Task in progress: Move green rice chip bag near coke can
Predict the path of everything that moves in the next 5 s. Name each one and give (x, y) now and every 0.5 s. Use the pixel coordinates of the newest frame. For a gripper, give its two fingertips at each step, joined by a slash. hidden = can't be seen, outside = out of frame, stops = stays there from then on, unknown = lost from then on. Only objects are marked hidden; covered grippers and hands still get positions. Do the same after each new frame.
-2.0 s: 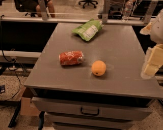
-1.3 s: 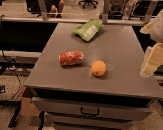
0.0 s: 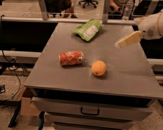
green rice chip bag: (88, 30) (88, 30) (88, 30) (88, 30) (88, 30) (88, 30) (88, 30) (88, 30) (87, 29) (86, 29) (82, 28)
robot gripper: (116, 45)/(135, 20) (112, 44)/(132, 20) (108, 43)/(130, 20) (104, 42)/(126, 21) (97, 40)/(118, 23) (91, 39)/(111, 25) (86, 38)/(102, 23) (82, 39)/(101, 23) (80, 39)/(99, 24) (79, 39)/(98, 24) (80, 37)/(92, 28)

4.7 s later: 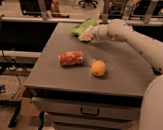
green rice chip bag: (85, 29) (81, 28) (79, 28) (82, 27) (85, 29) (88, 31) stops
robot gripper: (79, 38)/(97, 24) (81, 36)/(89, 30) (81, 35)/(85, 32) (87, 32)/(89, 30) (92, 33)/(94, 31) (95, 37)/(97, 35) (96, 44)/(97, 42) (95, 43)/(97, 41) (91, 43)/(99, 34) (89, 45)/(104, 27) (87, 43)/(104, 26)

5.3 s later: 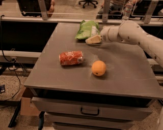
green rice chip bag: (88, 31) (88, 30) (88, 30) (88, 31) (89, 35) (87, 41) (88, 45) (88, 45) (88, 46) stops
red coke can: (71, 58) (71, 58) (71, 58) (71, 58) (71, 58) (71, 59) (72, 62) (72, 61) (73, 62) stops
robot gripper: (86, 41)/(102, 27) (87, 38)/(96, 30) (89, 35)/(94, 30) (92, 34)/(95, 31) (93, 37)/(96, 34) (93, 44)/(96, 41) (93, 49)/(96, 45) (94, 49)/(98, 43) (95, 50)/(103, 38) (98, 46)/(112, 30) (105, 34)/(129, 17)

